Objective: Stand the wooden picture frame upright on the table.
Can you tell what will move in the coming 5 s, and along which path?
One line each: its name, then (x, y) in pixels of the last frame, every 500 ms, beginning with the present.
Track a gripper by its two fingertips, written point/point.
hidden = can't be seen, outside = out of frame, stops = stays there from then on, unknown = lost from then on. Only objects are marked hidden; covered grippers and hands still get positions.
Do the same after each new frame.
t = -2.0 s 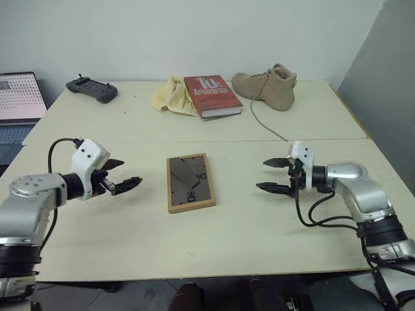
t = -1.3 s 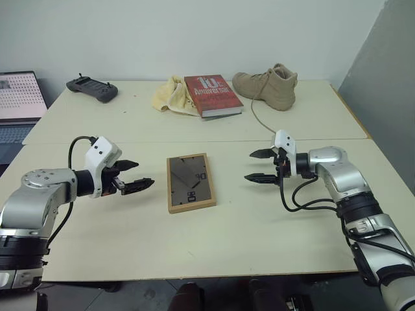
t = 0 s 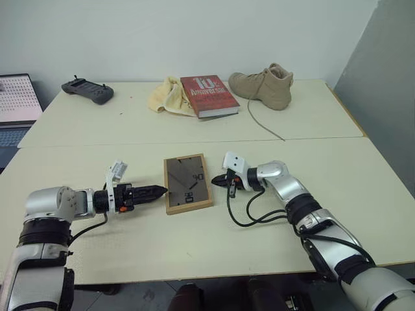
wooden picture frame: (188, 183) (180, 180) (185, 157) (191, 129) (195, 106) (194, 111) (194, 116) (193, 119) (193, 119) (192, 121) (191, 122)
left gripper: (165, 192)/(168, 189) (181, 195)/(184, 190) (185, 173)/(188, 169) (189, 145)/(192, 141) (192, 122)/(195, 119) (192, 126)/(195, 123) (192, 130)/(195, 128) (191, 133)/(194, 130) (191, 133)/(194, 131) (191, 136)/(194, 133) (191, 138)/(193, 135)
right gripper: (212, 180)/(211, 182) (203, 177)/(202, 179) (208, 150)/(203, 156) (212, 115)/(204, 127) (215, 87)/(204, 104) (206, 89)/(193, 105) (196, 90)/(182, 107) (189, 95)/(176, 114) (186, 117)/(181, 138) (205, 112)/(195, 129) (197, 111)/(187, 134)

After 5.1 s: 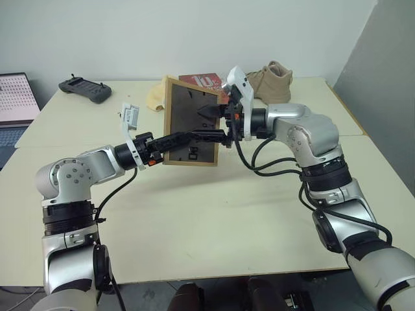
wooden picture frame: (191, 122) (193, 124) (194, 127) (203, 127) (205, 127) (208, 127) (209, 125) (212, 123) (212, 123) (207, 122) (205, 123)
left gripper: (191, 138)/(193, 135) (191, 140)/(194, 137) (192, 142)/(195, 140) (198, 144)/(201, 142) (197, 145)/(200, 142) (190, 150)/(194, 147) (192, 153)/(196, 151) (195, 152)/(198, 149) (197, 151)/(200, 148) (194, 149)/(197, 147) (193, 150)/(196, 147)
right gripper: (196, 111)/(185, 135) (199, 116)/(193, 129) (236, 126)/(229, 132) (215, 124)/(212, 118) (220, 115)/(218, 112) (222, 115)/(220, 112) (223, 114)/(221, 110) (229, 112)/(227, 109) (246, 118)/(243, 116) (211, 113)/(206, 113) (199, 111)/(194, 114)

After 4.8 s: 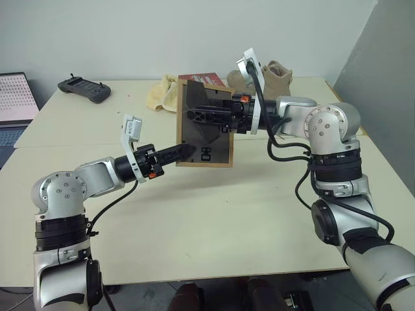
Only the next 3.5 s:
wooden picture frame: (206, 123) (205, 122) (200, 130) (207, 137) (213, 145) (219, 151) (202, 149) (189, 174)
left gripper: (193, 150)/(196, 148) (193, 149)/(195, 146) (190, 150)/(192, 146) (193, 155)/(196, 151) (197, 160)/(200, 155) (160, 154)/(163, 148) (163, 168)/(187, 178) (162, 201)/(188, 214)
right gripper: (192, 111)/(187, 114) (213, 111)/(209, 113) (261, 117)/(254, 146) (248, 125)/(244, 147) (235, 133)/(235, 148) (234, 143)/(232, 156) (214, 158)/(210, 165) (205, 176)/(202, 186)

